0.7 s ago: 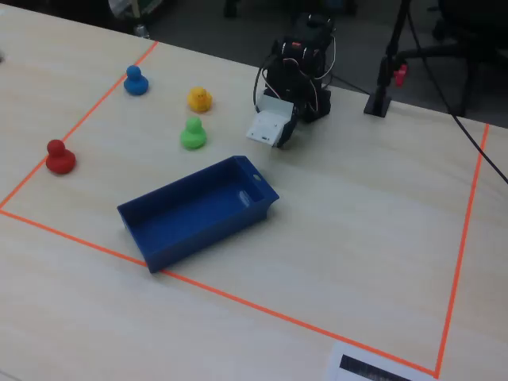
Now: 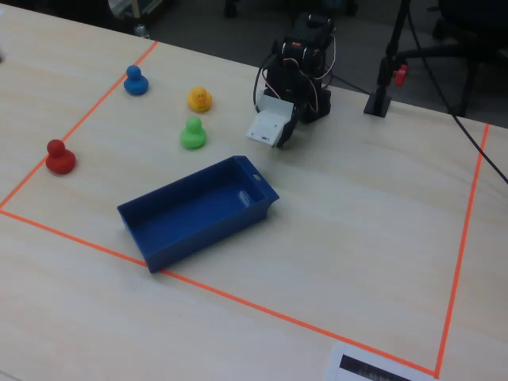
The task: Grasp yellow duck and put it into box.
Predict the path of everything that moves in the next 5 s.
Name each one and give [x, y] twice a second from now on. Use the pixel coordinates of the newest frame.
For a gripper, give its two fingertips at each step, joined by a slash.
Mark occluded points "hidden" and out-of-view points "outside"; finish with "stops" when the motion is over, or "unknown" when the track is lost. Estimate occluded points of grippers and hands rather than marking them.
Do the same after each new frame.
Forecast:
gripper: [276, 149]/[276, 149] [276, 149]/[276, 149] [276, 149]/[276, 149] [276, 149]/[276, 149] [276, 149]/[276, 149] [251, 131]/[255, 132] [166, 92]/[173, 98] [152, 44]/[133, 43] [192, 63]/[166, 72] [211, 74]/[187, 88] [211, 83]/[189, 100]

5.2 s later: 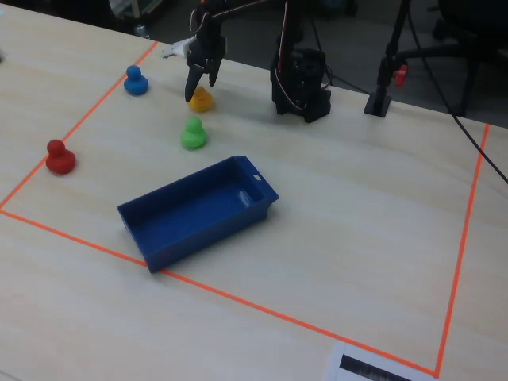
yellow rubber duck: [200, 100] [200, 100] [201, 100] [201, 103] [202, 111] [203, 120] [208, 143] [204, 190] [203, 215] stops
gripper: [211, 88]/[190, 105] [200, 89]/[184, 103] [199, 89]/[186, 102] [206, 94]/[198, 106] [198, 87]/[196, 90] [165, 93]/[163, 95] [209, 147]/[211, 149] [200, 195]/[202, 198] [193, 205]/[204, 216] [194, 155]/[195, 155] [269, 144]/[269, 144]

